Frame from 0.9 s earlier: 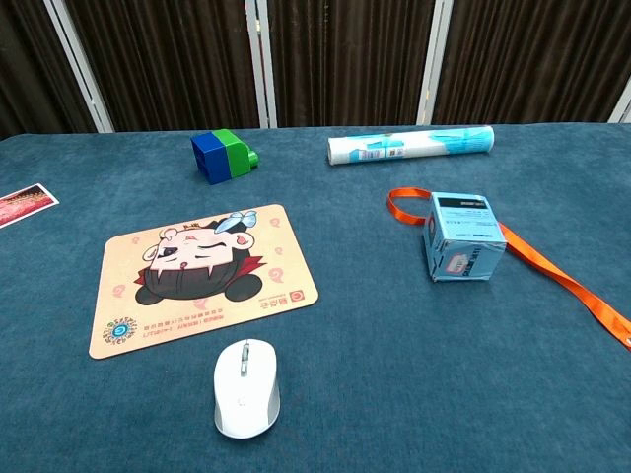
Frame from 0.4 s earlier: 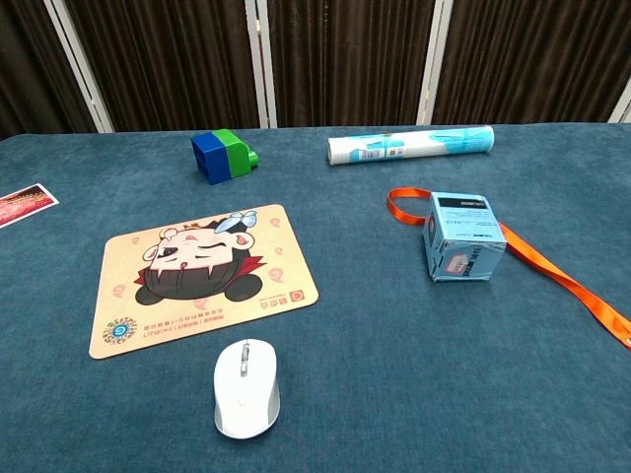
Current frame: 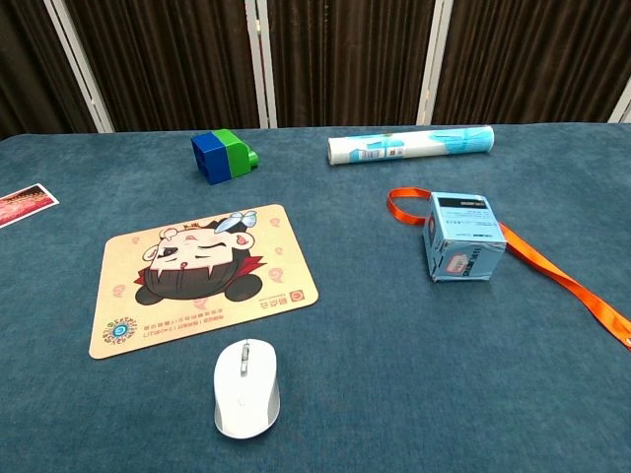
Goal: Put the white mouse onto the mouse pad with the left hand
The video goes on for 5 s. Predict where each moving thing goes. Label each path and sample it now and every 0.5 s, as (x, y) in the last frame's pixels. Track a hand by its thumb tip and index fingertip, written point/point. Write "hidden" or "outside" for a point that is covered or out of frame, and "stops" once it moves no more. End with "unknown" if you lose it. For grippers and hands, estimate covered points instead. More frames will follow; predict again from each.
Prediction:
white computer mouse: (246, 388) (246, 388) (246, 388) (246, 388) (246, 388) (246, 388) (235, 331) (220, 253) (211, 245) (208, 252) (208, 256)
five-fingered robot hand: outside (0, 232)/(54, 138) (90, 322)/(210, 258) (175, 367)/(279, 328) (209, 394)/(305, 360) (215, 397)/(283, 375) (206, 341)/(264, 320) (195, 266)/(246, 244) (187, 256)/(236, 235) (182, 259)/(237, 240) (176, 253)/(246, 223)

